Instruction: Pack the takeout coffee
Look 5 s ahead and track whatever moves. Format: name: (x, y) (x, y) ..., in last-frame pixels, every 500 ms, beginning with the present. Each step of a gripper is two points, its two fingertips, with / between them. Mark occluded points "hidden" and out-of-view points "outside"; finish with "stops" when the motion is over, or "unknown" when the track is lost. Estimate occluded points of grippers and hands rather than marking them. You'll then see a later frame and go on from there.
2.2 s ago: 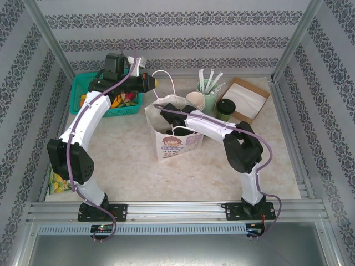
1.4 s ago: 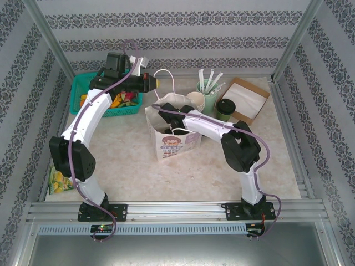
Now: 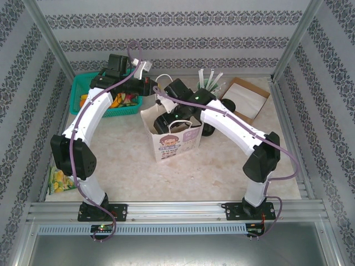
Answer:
white printed paper bag: (172, 129) (172, 130) (173, 130) (173, 130) (173, 130) (173, 130) (172, 129) (164, 125) (168, 116) (167, 115) (165, 114)
brown cardboard cup carrier: hidden hidden hidden hidden hidden hidden hidden (168, 136) (170, 124) (168, 123) (167, 121)
robot's left gripper: (160, 89)/(160, 89) (161, 90)/(161, 90) (162, 91)/(162, 91) (162, 93)/(162, 93) (162, 92)/(162, 92) (163, 92)/(163, 92) (160, 90)/(161, 91) (116, 82)/(137, 81) (98, 90)/(121, 85) (102, 100)/(124, 95) (113, 103)/(133, 98)
robot's right gripper: (159, 129)/(172, 121) (161, 120)/(177, 110) (168, 106)/(183, 91) (178, 106)/(183, 89) (175, 108)/(176, 96) (176, 107)/(176, 99) (174, 106)/(174, 106) (173, 104)/(174, 104) (183, 105)/(183, 105) (182, 107)/(183, 107) (178, 104)/(179, 104)

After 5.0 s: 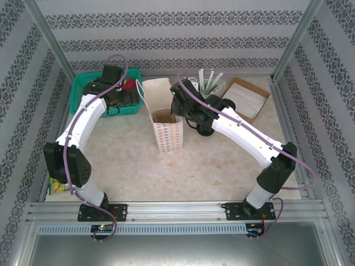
green coffee cup with black lid: (225, 110) (225, 110) hidden hidden hidden (225, 110) (225, 110) (225, 110) (225, 110) (226, 112) (229, 129)
robot's left gripper: (114, 103)/(134, 99) (115, 104)/(135, 99) (116, 105)/(136, 99) (119, 93)/(137, 89) (121, 85)/(139, 82) (125, 82)/(143, 81) (125, 85)/(142, 83) (122, 86)/(141, 84) stops
robot's right gripper: (179, 105)/(180, 105) (176, 104)/(184, 105) (174, 104)/(196, 102) (186, 100)/(210, 97) (213, 97)/(237, 97) (240, 97)/(261, 105) (223, 103)/(242, 107) (219, 106)/(237, 109) (218, 107)/(235, 109) (218, 108)/(234, 110) (223, 125)/(239, 129)

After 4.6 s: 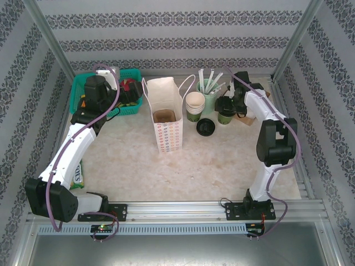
green coffee cup with black lid: (226, 112) (228, 132) (212, 144) (207, 144) (207, 145) (212, 147) (213, 147) (213, 146) (214, 146) (215, 145) (216, 143)
robot's left gripper: (122, 86)/(140, 85) (121, 88)/(140, 86) (121, 87)/(140, 85) (122, 86)/(140, 84) (122, 87)/(140, 85) (123, 87)/(141, 85) (123, 88)/(141, 85) (123, 88)/(141, 85) (123, 89)/(141, 86) (114, 76)/(132, 71) (139, 72)/(152, 76)
robot's right gripper: (219, 109)/(235, 112) (222, 128)/(238, 132) (203, 140)/(219, 142) (193, 141)/(211, 141) (203, 143)/(222, 145) (204, 146)/(224, 148) (203, 143)/(224, 145) (204, 144)/(224, 145) (205, 144)/(224, 145) (207, 144)/(225, 143) (208, 142)/(225, 141)

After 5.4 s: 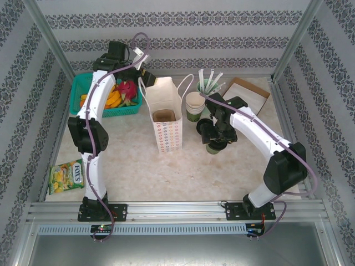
white printed paper bag: (165, 113) (166, 113) (175, 114) (170, 117) (170, 117) (170, 117) (171, 118) (173, 119) (174, 121) (173, 124) (172, 127)
green coffee cup with black lid: (217, 144) (220, 142) (219, 126) (202, 100) (185, 106) (175, 110) (174, 113) (178, 115) (178, 117) (178, 121) (179, 125)
brown cardboard cup carrier: (166, 121) (165, 121) hidden (169, 128) (169, 128) (169, 128) (170, 127) (172, 128) (172, 130) (172, 131) hidden
robot's left gripper: (150, 77)/(156, 81) (154, 83)/(154, 83) (158, 90)/(158, 90) (158, 93)/(158, 93) (158, 93)/(159, 93) (159, 93)/(159, 94) (159, 94)/(159, 94) (159, 95)/(160, 95) (159, 95)/(160, 95) (157, 96)/(157, 96) (153, 99)/(153, 99)
robot's right gripper: (208, 143)/(226, 142) (212, 140)/(230, 139) (214, 126)/(234, 124) (194, 101)/(214, 99) (178, 107)/(197, 103) (164, 111)/(182, 107) (166, 116)/(183, 113) (171, 114)/(189, 110) (172, 119)/(189, 113) (173, 125)/(190, 119) (175, 130)/(192, 123)

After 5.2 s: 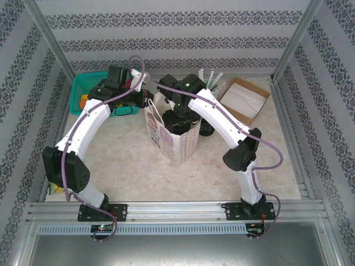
green coffee cup with black lid: (179, 126) (179, 128) (179, 130) (179, 132) stops
robot's right gripper: (172, 129)/(189, 123) (170, 133)/(187, 127) (170, 134)/(187, 128) (172, 136)/(189, 130) (172, 137)/(189, 131) (173, 139)/(190, 132) (174, 141)/(191, 134) stops

